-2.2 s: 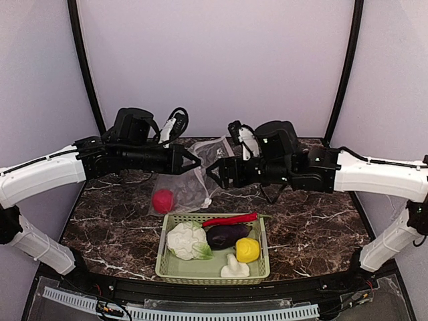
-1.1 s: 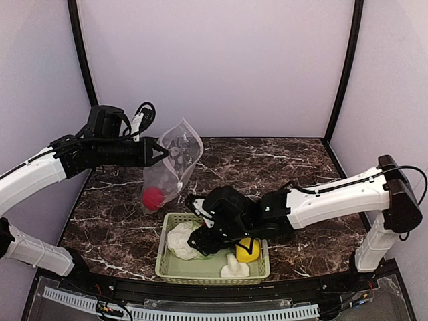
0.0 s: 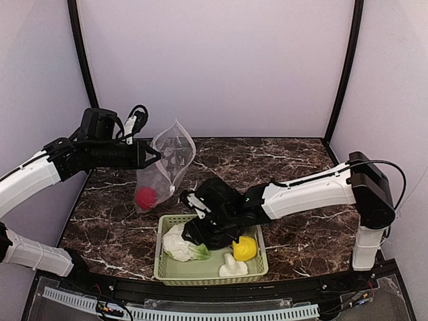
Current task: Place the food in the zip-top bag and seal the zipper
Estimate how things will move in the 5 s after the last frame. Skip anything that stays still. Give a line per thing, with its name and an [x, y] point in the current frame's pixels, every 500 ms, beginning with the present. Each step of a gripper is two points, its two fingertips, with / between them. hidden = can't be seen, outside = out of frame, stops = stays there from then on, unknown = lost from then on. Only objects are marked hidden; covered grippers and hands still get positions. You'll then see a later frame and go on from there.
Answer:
clear zip-top bag: [165, 167] [164, 166] [163, 166] [175, 164] [202, 162] [212, 163] [209, 167] [200, 176] [201, 175] [197, 183] [200, 184]
round red fruit: [145, 198] [145, 198] [144, 198] [155, 196] [184, 189] [197, 186] [194, 188] [173, 192] [176, 194] [173, 203] [178, 207]
white cauliflower with green leaves: [185, 242] [183, 242] [183, 229] [217, 197] [242, 156] [233, 147] [220, 159] [227, 176] [217, 172] [213, 184] [205, 195]
robot's left gripper: [159, 156]/[160, 156] [158, 155]/[159, 155] [158, 155]/[158, 155] [165, 155]/[165, 155] [199, 145]/[199, 145] [205, 157]/[205, 157] [204, 158]/[205, 158] [206, 158]/[206, 158] [210, 160]/[210, 160] [211, 164]/[211, 164] [206, 159]/[206, 159]
robot's right gripper: [184, 236]/[197, 228] [187, 234]/[191, 232] [185, 223]/[187, 221] [231, 186]/[234, 185] [265, 139]/[267, 140] [240, 134]/[242, 134] [236, 151]/[237, 151] [239, 169]/[241, 169] [219, 157]/[221, 157] [212, 165]/[224, 162] [226, 162]/[246, 160]

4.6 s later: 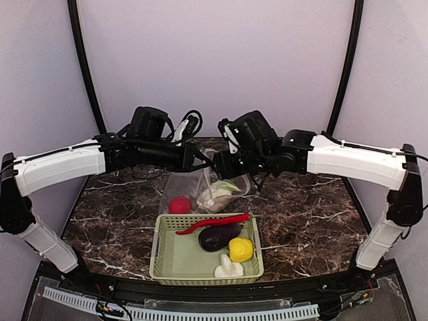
clear zip-top bag: [202, 187] [199, 182] [198, 181] [193, 167] [192, 167] stops
round red fruit: [179, 207] [178, 207] [178, 207] [191, 205] [188, 206] [184, 207] stops
white cauliflower with green leaves: [217, 195] [200, 195] [197, 195] [199, 187] [195, 188] stops
long red chili pepper: [216, 221] [216, 221] [216, 221] [216, 221] [216, 221] [216, 221] [216, 221] [212, 223] [209, 224] [208, 225] [216, 212]
robot's left gripper: [210, 163]/[210, 163] [204, 158]/[205, 158] [203, 158]/[203, 158] [165, 138]/[165, 138] [169, 146]/[169, 146] stops
robot's right gripper: [212, 166]/[229, 162] [233, 167]/[252, 166] [235, 185]/[242, 185] [212, 143]/[212, 143] [211, 166]/[225, 165] [248, 180]/[269, 180] [243, 213]/[257, 205] [238, 218]/[246, 212] [238, 227]/[244, 220] [237, 225]/[240, 222] [243, 217]/[245, 214]

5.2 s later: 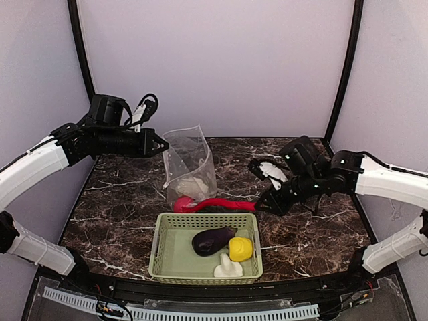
clear zip-top bag: [190, 169] [190, 169] [193, 172] [202, 176] [203, 177] [202, 178] [203, 179] [203, 178] [200, 173] [191, 169] [191, 170]
long red chili pepper: [222, 203] [235, 165] [232, 150] [225, 150] [207, 155] [197, 162] [197, 171] [199, 182] [197, 181] stops
robot's left gripper: [167, 146]/[167, 146] [167, 146]/[167, 146] [173, 150]/[173, 150] [193, 158]/[193, 158] [209, 163]/[209, 163] [214, 160]/[215, 160] [211, 163]/[211, 163] [209, 162]/[209, 162] [195, 155]/[196, 155] [176, 150]/[176, 150] [176, 154]/[176, 154]
robot's right gripper: [256, 207]/[259, 204] [276, 175]/[280, 173] [274, 163]/[277, 161] [266, 159]/[270, 157] [238, 157]/[243, 155] [223, 165]/[227, 163] [213, 163]/[221, 161] [214, 167]/[228, 163] [228, 157]/[247, 153] [241, 198]/[261, 190] [231, 238]/[252, 229]

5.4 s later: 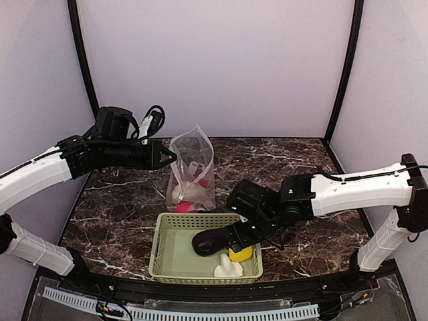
yellow bell pepper: [240, 249] [240, 249] [241, 249] [241, 249] [241, 227] [222, 159] [206, 148] [198, 153] [197, 172] [189, 173] [181, 173]
robot's right gripper: [227, 244]/[250, 235] [228, 251]/[252, 240] [229, 252]/[251, 242] [231, 250]/[250, 241] [237, 227]/[256, 220] [219, 156]/[238, 153] [192, 144]/[210, 138] [189, 145]/[209, 139] [186, 146]/[209, 139] [185, 148]/[207, 141] [214, 178]/[229, 166]

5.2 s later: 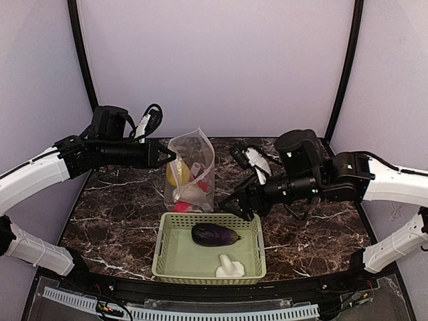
dark purple eggplant: [215, 235] [215, 235] [214, 235] [209, 236] [207, 237] [206, 237] [206, 237] [210, 233] [218, 226] [226, 182] [199, 140]
robot's right gripper: [219, 206]/[234, 193] [214, 240]/[227, 226] [211, 241]/[223, 227] [205, 249]/[216, 234] [205, 247]/[220, 231] [205, 248]/[219, 231] [203, 247]/[216, 230] [204, 246]/[215, 232] [211, 241]/[222, 228] [233, 208]/[247, 197] [195, 150]/[213, 141]

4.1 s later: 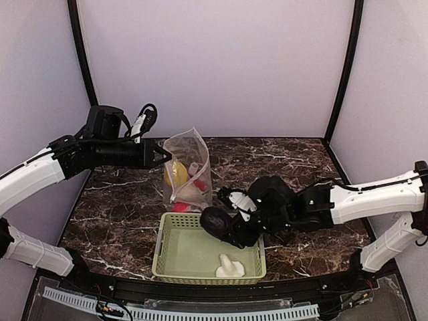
dark purple eggplant: [221, 225] [227, 167] [193, 133] [184, 128] [184, 143] [192, 166] [193, 176] [194, 177] stops
robot's right gripper: [220, 236]/[232, 223] [225, 181]/[241, 171] [188, 145]/[206, 136] [176, 142]/[193, 133] [179, 156]/[196, 146] [182, 161]/[203, 150] [184, 161]/[204, 149] [205, 182]/[224, 169] [219, 236]/[238, 229] [216, 259]/[232, 252] [221, 263]/[230, 259]

